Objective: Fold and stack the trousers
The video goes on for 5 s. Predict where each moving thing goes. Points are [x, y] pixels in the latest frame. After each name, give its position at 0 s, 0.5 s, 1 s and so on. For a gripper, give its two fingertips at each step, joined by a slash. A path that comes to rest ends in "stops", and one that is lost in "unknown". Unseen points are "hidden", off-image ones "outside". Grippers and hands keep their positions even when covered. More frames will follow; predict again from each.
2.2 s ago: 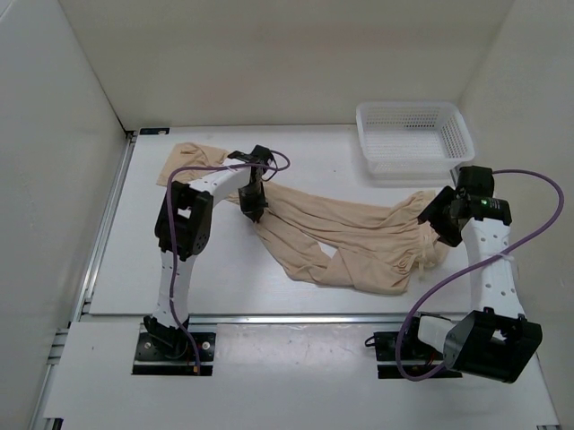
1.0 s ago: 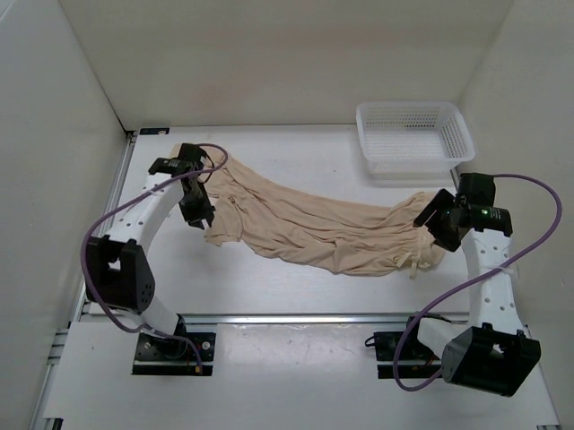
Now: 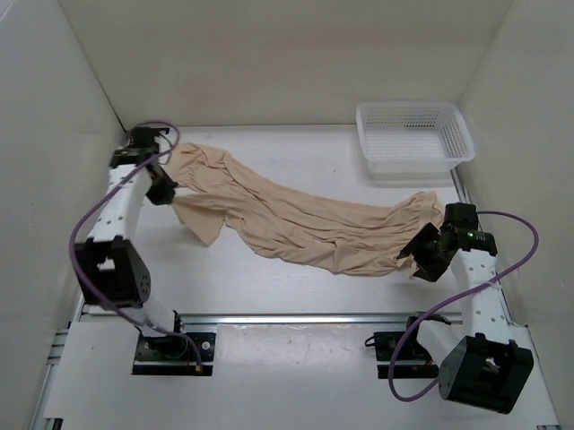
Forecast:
beige trousers: [302, 221] [304, 225] [304, 225] [299, 224] [292, 222] [286, 221] [286, 222] [286, 222] [286, 224] [287, 236] [287, 236]
robot's left gripper: [171, 202]/[171, 202] [142, 215]/[159, 198] [171, 260]/[186, 243] [178, 231]/[178, 231] [138, 138]/[138, 138] [137, 226]/[148, 211] [182, 189]/[192, 181] [192, 200]/[210, 186] [197, 205]/[197, 205] [162, 222]/[168, 217] [183, 208]/[202, 195]
robot's right gripper: [399, 257]/[414, 272] [397, 254]/[413, 272] [392, 266]/[403, 281] [397, 244]/[397, 244] [431, 154]/[431, 154] [429, 231]/[444, 247] [409, 219]/[411, 221] [377, 210]/[389, 218] [378, 227]/[384, 232] [386, 248]/[398, 257] [400, 202]/[417, 217]

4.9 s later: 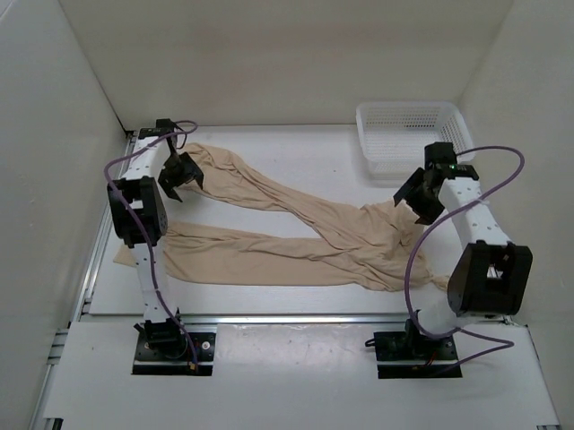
robot's left gripper: [181, 201]/[200, 188] [193, 200]/[193, 200] [166, 215]/[166, 215] [183, 188]/[202, 174] [191, 203]/[191, 203] [161, 204]/[183, 190] [180, 190]/[199, 178] [189, 173]/[189, 173] [153, 110]/[153, 110] [177, 179]/[198, 166] [196, 185]/[196, 185]
robot's right gripper: [398, 206]/[416, 221] [405, 214]/[413, 221] [428, 206]/[428, 206] [427, 212]/[427, 212] [425, 212]/[425, 212] [424, 225]/[424, 225] [425, 223]/[425, 223] [428, 210]/[428, 210] [435, 192]/[435, 192] [434, 196]/[434, 196] [432, 201]/[432, 201]

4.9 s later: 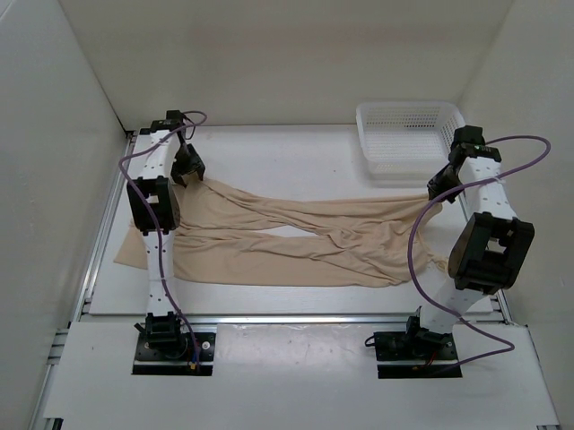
beige trousers: [283, 239] [289, 229] [292, 228] [291, 231] [279, 230] [277, 233] [279, 236] [279, 236] [279, 234] stops
robot's left gripper: [188, 187]/[201, 180] [190, 155]/[190, 155] [173, 123]/[173, 123] [161, 160]/[161, 160] [129, 162]/[129, 162] [153, 146]/[174, 132] [153, 180]/[169, 171] [159, 196]/[178, 186] [168, 186]/[168, 186] [164, 152]/[168, 149] [149, 174]/[165, 162]
robot's right gripper: [433, 200]/[433, 200] [436, 194]/[436, 194] [440, 189]/[440, 189] [444, 196]/[444, 196] [463, 197]/[463, 197] [443, 176]/[457, 191] [430, 189]/[451, 208] [423, 199]/[442, 217] [421, 199]/[441, 216] [421, 200]/[442, 217] [425, 212]/[433, 218]

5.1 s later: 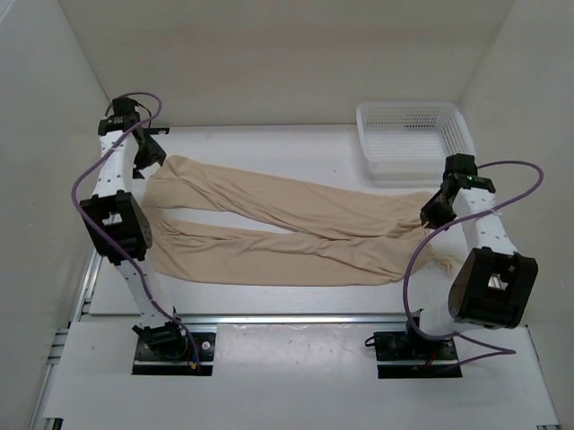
beige trousers: [279, 229] [279, 229] [279, 229] [283, 218] [283, 218] [281, 218] [279, 219] [278, 219] [275, 219] stops
robot's left gripper: [145, 177]/[161, 165] [161, 270]/[180, 252] [175, 255]/[175, 255] [156, 209]/[160, 205] [136, 248]/[152, 228] [135, 227]/[135, 227] [111, 233]/[127, 213] [138, 244]/[151, 230] [156, 232]/[156, 232] [146, 209]/[146, 209] [146, 211]/[146, 211]
robot's right gripper: [425, 225]/[426, 225] [394, 244]/[410, 257] [396, 237]/[413, 251] [400, 257]/[415, 272] [399, 254]/[413, 269] [398, 253]/[413, 268] [398, 252]/[413, 267] [398, 251]/[413, 267] [400, 258]/[400, 258] [401, 221]/[410, 227] [401, 248]/[416, 260]

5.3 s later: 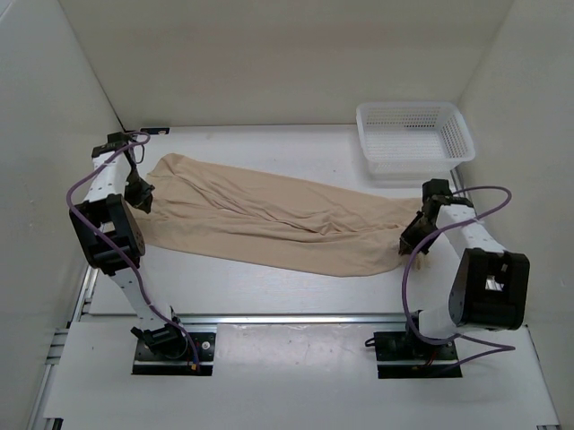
robot's left gripper: [148, 212]/[148, 212] [143, 197]/[143, 197] [143, 197]/[143, 197] [143, 197]/[143, 197] [143, 198]/[143, 198] [143, 198]/[143, 198] [144, 198]/[144, 198] [144, 199]/[144, 199] [145, 199]/[145, 199] [143, 199]/[143, 199] [144, 213]/[150, 208]
robot's right gripper: [402, 252]/[403, 252] [430, 216]/[430, 216] [398, 253]/[408, 263] [410, 228]/[410, 228] [372, 201]/[384, 206] [413, 220]/[413, 221] [393, 239]/[400, 245] [387, 230]/[397, 239] [397, 232]/[397, 232] [445, 236]/[445, 236] [445, 226]/[455, 235]

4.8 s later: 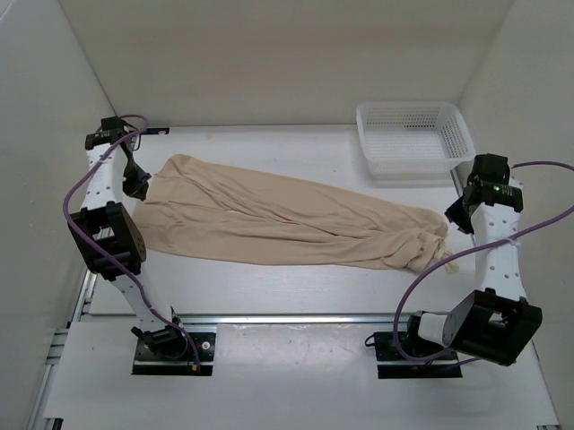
beige trousers: [275, 220] [275, 220] [275, 220] [275, 220] [275, 220] [275, 219] [276, 211] [276, 202] [293, 219] [296, 228] [296, 228]
robot's left gripper: [143, 199]/[143, 199] [156, 259]/[172, 245] [169, 244]/[169, 244] [160, 212]/[160, 212] [159, 230]/[168, 221] [159, 249]/[178, 231] [172, 239]/[172, 239] [155, 201]/[155, 201] [150, 223]/[153, 220] [144, 231]/[148, 226] [159, 244]/[159, 244]
robot's right gripper: [454, 221]/[460, 227] [424, 235]/[434, 244] [411, 243]/[423, 256] [405, 260]/[412, 272] [409, 263]/[415, 276] [414, 257]/[419, 270] [418, 263]/[418, 263] [452, 208]/[452, 208] [468, 244]/[472, 253] [449, 253]/[454, 262] [417, 265]/[427, 281]

